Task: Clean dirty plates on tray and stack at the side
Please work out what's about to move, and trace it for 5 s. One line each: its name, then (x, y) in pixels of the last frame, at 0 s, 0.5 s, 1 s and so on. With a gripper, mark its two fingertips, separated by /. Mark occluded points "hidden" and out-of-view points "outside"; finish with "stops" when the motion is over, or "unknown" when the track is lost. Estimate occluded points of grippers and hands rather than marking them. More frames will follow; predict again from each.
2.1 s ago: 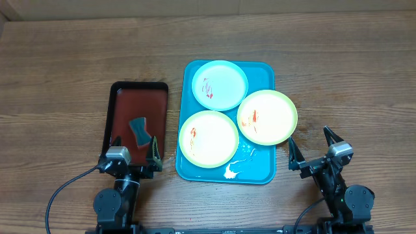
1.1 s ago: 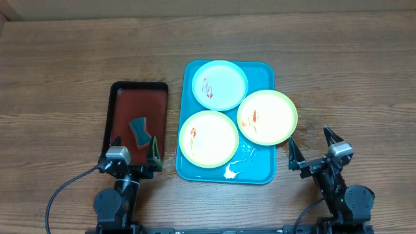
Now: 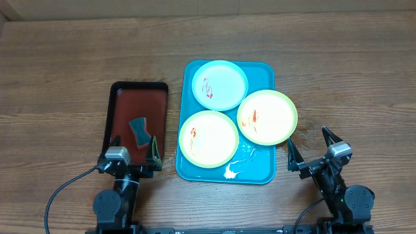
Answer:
green and orange sponge: (140, 131) (140, 131) (140, 132) (142, 135) (142, 135) (142, 135) (143, 135) (143, 135) (141, 135) (149, 128) (170, 120)
robot's left gripper: (119, 137)/(152, 136) (119, 130)/(153, 132) (115, 106)/(150, 100) (119, 116)/(153, 107) (120, 122)/(152, 110) (125, 133)/(154, 121) (139, 132)/(145, 130) (129, 142)/(149, 134) (139, 137)/(140, 137) (135, 116)/(135, 116) (186, 110)/(186, 110)
robot's right gripper: (289, 138)/(322, 128) (286, 144)/(316, 133) (288, 107)/(318, 108) (235, 145)/(253, 145) (231, 146)/(239, 146) (239, 136)/(239, 136) stops

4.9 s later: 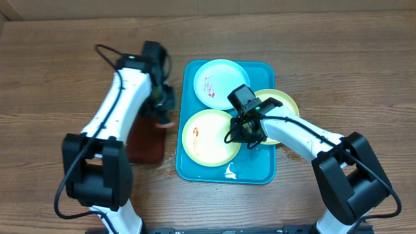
yellow plate with small red smear: (212, 138) (212, 138) (211, 138) (213, 131) (218, 122) (221, 121) (221, 122) (221, 123) (220, 124) (220, 125) (214, 123)
yellow plate with orange streaks: (269, 117) (269, 117) (269, 117) (273, 115) (279, 111) (282, 110) stops
light blue plate: (222, 84) (222, 84) (222, 84) (227, 78) (234, 68) stops
green and orange sponge: (164, 118) (188, 127) (198, 132) (196, 130) (205, 124) (209, 122) (210, 123) (209, 126) (208, 129) (180, 127) (144, 123)
robot's left gripper: (165, 113)/(165, 113) (208, 126)/(208, 125) (186, 130)/(186, 130) (198, 131)/(198, 131) (204, 120)/(205, 120) (204, 114)/(204, 114) (212, 132)/(212, 132) (195, 130)/(195, 130) (221, 129)/(221, 129) (156, 100)/(156, 100) (133, 123)/(145, 119)
robot's right gripper: (242, 136)/(242, 136) (242, 137)/(242, 137) (241, 137)/(241, 137) (243, 136)/(243, 136) (250, 125)/(250, 125) (249, 126)/(249, 126) (252, 127)/(252, 127) (248, 129)/(248, 129) stops

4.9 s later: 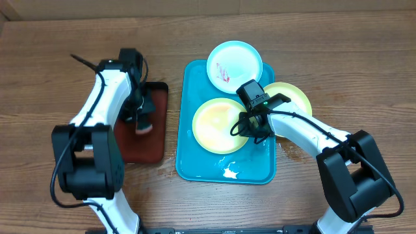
yellow plate with small red smear: (221, 125) (185, 115) (149, 104) (139, 101) (143, 102) (148, 100) (154, 97) (179, 92) (283, 78) (331, 87) (340, 107)
robot's left gripper: (140, 120)/(141, 119) (112, 110)/(139, 98) (65, 84)/(97, 61) stops
robot's right gripper: (251, 131)/(251, 131) (245, 118)/(245, 118) (182, 87)/(182, 87) (171, 91)/(171, 91) (168, 96)/(168, 96) (169, 95)/(169, 95) (169, 95)/(169, 95) (196, 89)/(196, 89) (314, 65)/(314, 65) (363, 132)/(363, 132) (317, 114)/(330, 124)

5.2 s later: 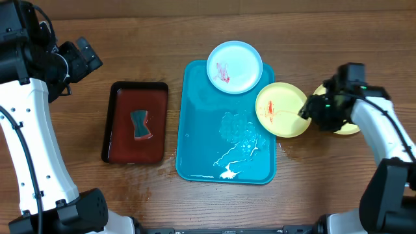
yellow plate with orange streaks: (283, 110) (281, 111) (267, 115) (236, 119) (230, 123) (230, 124) stops
green and orange sponge: (141, 125) (141, 125) (141, 125) (141, 125) (141, 125) (141, 125) (142, 125) (171, 119) (219, 114) (229, 118) (230, 126)
robot's left gripper: (66, 84)/(97, 61) (66, 84)/(97, 61) (67, 84)/(98, 60) (79, 95)/(110, 74) (110, 111)/(136, 99) (131, 133)/(146, 127) (142, 128)/(142, 128) (150, 99)/(150, 99) (224, 104)/(224, 104) (231, 124)/(231, 124) (216, 122)/(216, 122)
robot's right gripper: (299, 114)/(316, 122) (296, 130)/(305, 137) (297, 128)/(297, 128) (264, 119)/(264, 119) (257, 129)/(266, 131) (263, 121)/(276, 124) (263, 126)/(277, 129) (262, 125)/(279, 127) (254, 130)/(255, 131) stops

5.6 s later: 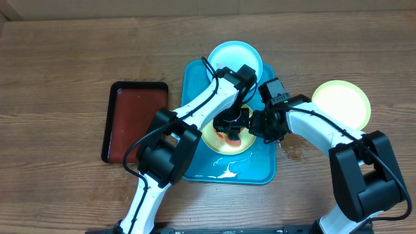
yellow plate with orange streaks: (229, 127) (229, 127) (229, 126) (234, 121) (240, 114) (237, 115) (234, 115) (236, 117) stops
green and orange sponge: (232, 135) (227, 129) (221, 124) (218, 121) (227, 122) (229, 120) (220, 115) (232, 129) (224, 125) (230, 122) (242, 121)
robot's left gripper: (233, 135)/(233, 135) (212, 130)/(212, 130) (217, 121)/(217, 121) (217, 121)/(217, 121) (227, 111)/(227, 111) (226, 122)/(226, 122) (219, 111)/(219, 111) (237, 131)/(237, 131) (220, 124)/(220, 124) (219, 107)/(219, 107) (241, 120)/(241, 120)
robot's right gripper: (256, 133)/(256, 133) (256, 133)/(257, 133) (250, 112)/(258, 111) (257, 120)/(257, 120) (268, 122)/(269, 122) (265, 123)/(265, 123) stops

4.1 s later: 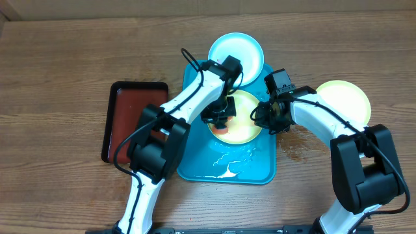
yellow plate with orange streaks: (235, 117) (236, 118) (237, 118) (236, 115) (235, 111) (199, 105) (153, 97) (133, 95) (130, 97) (142, 94) (210, 69)
green and orange sponge: (221, 124) (233, 122) (234, 119) (193, 107) (152, 95) (140, 111) (135, 134) (133, 144) stops
robot's left gripper: (218, 121)/(218, 121) (225, 105)/(225, 105) (238, 122)/(238, 122) (213, 120)/(213, 120) (158, 86)/(159, 86) (134, 126)/(135, 125) (84, 113)/(115, 90) (64, 106)/(97, 79) (65, 106)/(98, 79) (65, 106)/(98, 79) (67, 100)/(100, 74)
robot's right gripper: (263, 124)/(263, 124) (263, 123)/(263, 124) (265, 124)/(265, 124) (265, 124)/(265, 124) (268, 115)/(268, 115) (235, 92)/(235, 92) (183, 84)/(183, 84) (159, 92)/(159, 92) (159, 89)/(159, 89) (166, 86)/(166, 86) (226, 67)/(226, 67)

